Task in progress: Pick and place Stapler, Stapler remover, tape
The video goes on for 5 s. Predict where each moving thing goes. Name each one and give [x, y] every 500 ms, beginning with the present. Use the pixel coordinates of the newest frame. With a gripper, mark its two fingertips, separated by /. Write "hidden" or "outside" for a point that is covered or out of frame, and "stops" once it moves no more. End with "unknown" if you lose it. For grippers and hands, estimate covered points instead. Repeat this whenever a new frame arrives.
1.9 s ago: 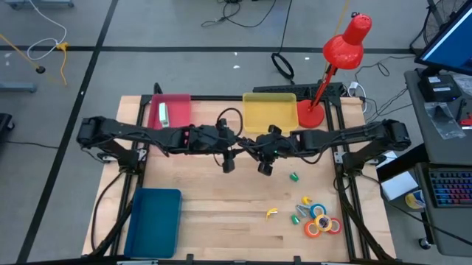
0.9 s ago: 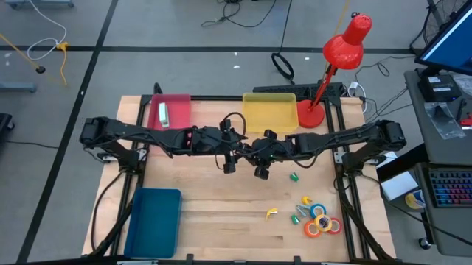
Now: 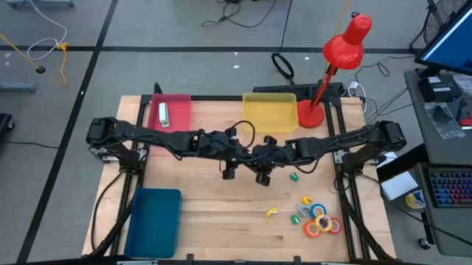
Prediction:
robot's left gripper: [249, 152]/[249, 160] [249, 152]/[249, 160] [249, 150]/[249, 158] [243, 149]/[243, 157] [242, 149]/[243, 157] [242, 148]/[242, 156] [237, 145]/[238, 152] [206, 117]/[210, 123] [171, 106]/[179, 109] [165, 110]/[172, 110] [168, 111]/[175, 111]
robot's right gripper: [250, 164]/[252, 158] [250, 166]/[251, 160] [249, 167]/[251, 160] [248, 169]/[251, 160] [249, 171]/[252, 160] [250, 167]/[254, 156] [259, 167]/[264, 157] stops

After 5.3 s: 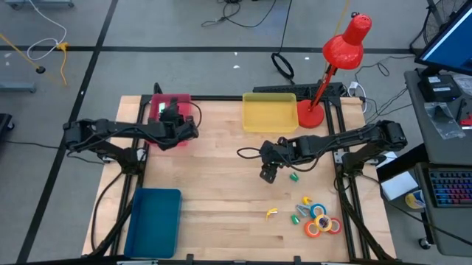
robot's left gripper: [169, 111]/[176, 111] [171, 116]/[177, 116] [171, 118]/[180, 118] [179, 107]/[187, 110] [186, 121]/[192, 126] [187, 124]/[193, 130] [187, 124]/[193, 130] [187, 124]/[193, 130] [188, 124]/[194, 129] [188, 123]/[194, 128] [199, 125]/[203, 131]
robot's right gripper: [262, 167]/[268, 157] [261, 166]/[266, 157] [259, 166]/[265, 157] [275, 176]/[280, 167] [300, 180]/[308, 172] [293, 179]/[299, 171] [293, 180]/[299, 173] [294, 182]/[300, 175] [293, 182]/[300, 176] [296, 180]/[299, 177] [281, 181]/[282, 180]

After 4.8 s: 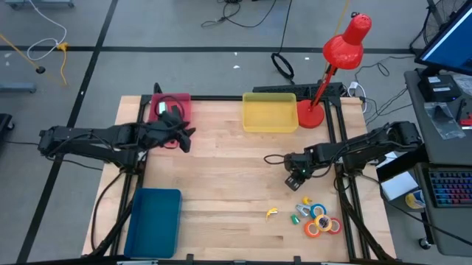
green staple remover: hidden [259, 158] [254, 147] [250, 146] [248, 143] [248, 141] [242, 141] [238, 141] [238, 140] [238, 140] hidden
robot's left gripper: [191, 123]/[197, 128] [215, 135]/[218, 142] [238, 141]/[239, 148] [243, 141]/[243, 147] [244, 138]/[245, 143] [246, 137]/[247, 142] [246, 136]/[247, 141] [246, 139]/[247, 144] [246, 140]/[247, 145] [246, 142]/[246, 143] [240, 132]/[240, 133]
robot's right gripper: [295, 182]/[296, 180] [258, 161]/[258, 161] [252, 149]/[252, 148] [249, 150]/[249, 149] [246, 147]/[246, 146] [246, 145]/[246, 144] [246, 142]/[247, 141] [236, 147]/[236, 146] [237, 146]/[237, 145] [237, 145]/[237, 144] [237, 153]/[238, 150]

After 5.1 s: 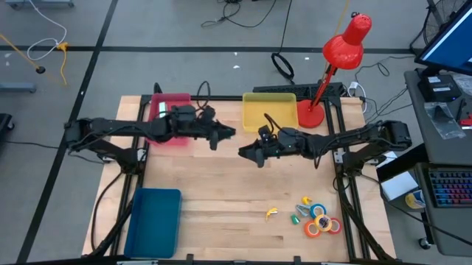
robot's left gripper: [235, 130]/[236, 131] [176, 122]/[178, 123] [164, 131]/[167, 132] [161, 132]/[167, 134] [164, 125]/[173, 127] [194, 112]/[201, 116] [203, 118]/[208, 123] stops
robot's right gripper: [238, 154]/[239, 151] [238, 155]/[240, 152] [238, 155]/[240, 152] [238, 155]/[240, 152] [241, 161]/[241, 157] [280, 191]/[282, 189] [305, 196]/[309, 193] [304, 194]/[308, 191] [308, 199]/[313, 196] [304, 201]/[308, 198] [304, 199]/[309, 196]

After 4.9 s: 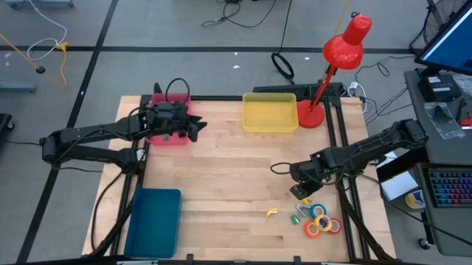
yellow staple remover: [307, 200] [307, 200] [307, 200] [307, 200] hidden hidden hidden [277, 183] [266, 174] [249, 157] [242, 150]
robot's left gripper: [202, 118]/[208, 123] [202, 118]/[208, 123] [202, 118]/[208, 123] [202, 118]/[208, 123] [202, 118]/[208, 123] [202, 118]/[208, 123] [202, 118]/[208, 123] [206, 120]/[210, 125] [220, 133]/[220, 140] [236, 147]/[236, 153] [240, 151]/[239, 157]
robot's right gripper: [303, 198]/[307, 195] [306, 201]/[310, 198] [304, 199]/[308, 196] [303, 199]/[308, 195] [302, 202]/[310, 195] [303, 204]/[311, 199] [307, 202]/[312, 199] [297, 196]/[299, 196] [258, 156]/[258, 155] [244, 148]/[244, 147] [242, 149]/[242, 148]

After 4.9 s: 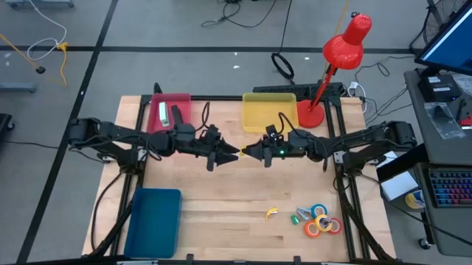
yellow staple remover: [242, 151] [242, 149] [238, 146] [235, 148] [233, 149] [232, 154] hidden hidden hidden hidden hidden
robot's left gripper: [240, 151]/[239, 158] [240, 148]/[240, 154] [240, 148]/[240, 154] [239, 150]/[240, 156] [239, 153]/[239, 154] [237, 157]/[237, 158] [220, 164]/[221, 166] [171, 133]/[173, 134] [168, 131]/[170, 132] [166, 135]/[169, 136] [165, 133]/[173, 136]
robot's right gripper: [242, 149]/[242, 148] [241, 147]/[241, 146] [238, 145]/[238, 144] [232, 147]/[232, 146] stops

